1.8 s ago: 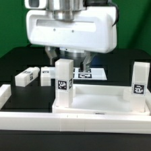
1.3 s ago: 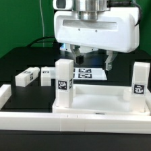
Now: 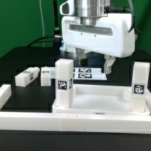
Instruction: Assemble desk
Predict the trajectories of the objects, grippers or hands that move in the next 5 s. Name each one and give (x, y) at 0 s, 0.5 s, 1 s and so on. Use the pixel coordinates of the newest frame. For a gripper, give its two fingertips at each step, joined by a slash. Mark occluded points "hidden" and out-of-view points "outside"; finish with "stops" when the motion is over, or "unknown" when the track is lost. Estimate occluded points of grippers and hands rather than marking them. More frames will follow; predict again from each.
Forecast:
white desk top with two legs: (101, 96) (101, 96) (101, 96) (101, 96) (101, 96) (102, 96) (103, 97) (99, 95) (97, 93) (96, 92) (98, 91)
gripper: (86, 66)/(104, 72) (91, 69)/(99, 77) (95, 71)/(96, 79) (94, 80)/(94, 91) (94, 86)/(95, 98) (94, 90)/(95, 94) (94, 91)/(95, 92) (89, 90)/(90, 91) (80, 89)/(80, 90) (74, 89)/(76, 90) (68, 89)/(70, 89)

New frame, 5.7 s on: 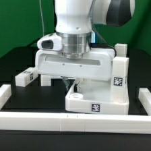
white desk top with two legs: (100, 90) (102, 88) (101, 87) (96, 86) (91, 85) (88, 85) (88, 87) (100, 93) (103, 94) stops
white desk leg: (46, 76) (46, 76) (46, 76) (46, 76) (45, 76) (45, 76) (42, 76) stops
gripper: (72, 90)/(74, 91) (72, 91)/(74, 91) (74, 92)/(76, 92) (74, 94)/(76, 94) (79, 97)/(80, 96) (86, 100)/(86, 99) (95, 103)/(95, 102) (106, 111)/(106, 110) (109, 113)/(109, 111) (108, 97)/(106, 86) (96, 93)/(96, 82)

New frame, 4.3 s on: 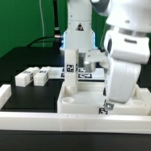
gripper: (109, 107)/(107, 99) (96, 92)/(96, 81) (73, 97)/(77, 86) (58, 95)/(72, 86) (46, 88)/(69, 83) (25, 76)/(52, 73) (21, 77)/(49, 75) (13, 76)/(40, 74) (8, 72)/(32, 74) (6, 72)/(29, 73) (14, 72)/(35, 72)

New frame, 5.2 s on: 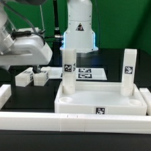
gripper: (14, 72)/(35, 72) (18, 72)/(38, 72) (17, 75)/(37, 75) (17, 76)/(37, 77) (18, 77)/(38, 78) (23, 73)/(42, 74) (26, 74)/(45, 75) (30, 76)/(49, 76) (31, 77)/(51, 78) (32, 79)/(52, 80) (34, 79)/(50, 80)

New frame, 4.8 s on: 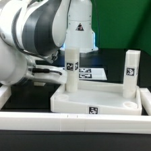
white desk leg: (42, 76) (44, 76) (44, 76) (42, 74) (40, 74) (40, 72) (43, 68) (44, 63) (46, 60) (48, 58) (51, 53)
gripper: (33, 79)/(51, 80) (38, 80)/(46, 80) (34, 79)/(43, 79) (34, 68)/(43, 68) (27, 72)/(37, 73) (29, 63)/(39, 63) (31, 61)/(41, 61) (34, 50)/(45, 50) (40, 44)/(51, 43) (39, 43)/(51, 42) (43, 31)/(56, 30)

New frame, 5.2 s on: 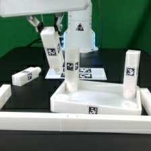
white desk leg: (53, 50) (59, 54) (71, 58) (85, 59) (103, 60) (109, 62) (119, 67) (128, 71) (131, 72) (133, 72) (134, 76)
gripper: (43, 32)/(56, 31) (49, 35)/(62, 33) (58, 35)/(72, 35) (78, 38)/(92, 37) (97, 37)/(111, 36) (102, 39)/(117, 38) (119, 45)/(134, 44) (120, 47)/(135, 46) (125, 48)/(139, 47) (127, 48)/(141, 47) (128, 52)/(143, 51)

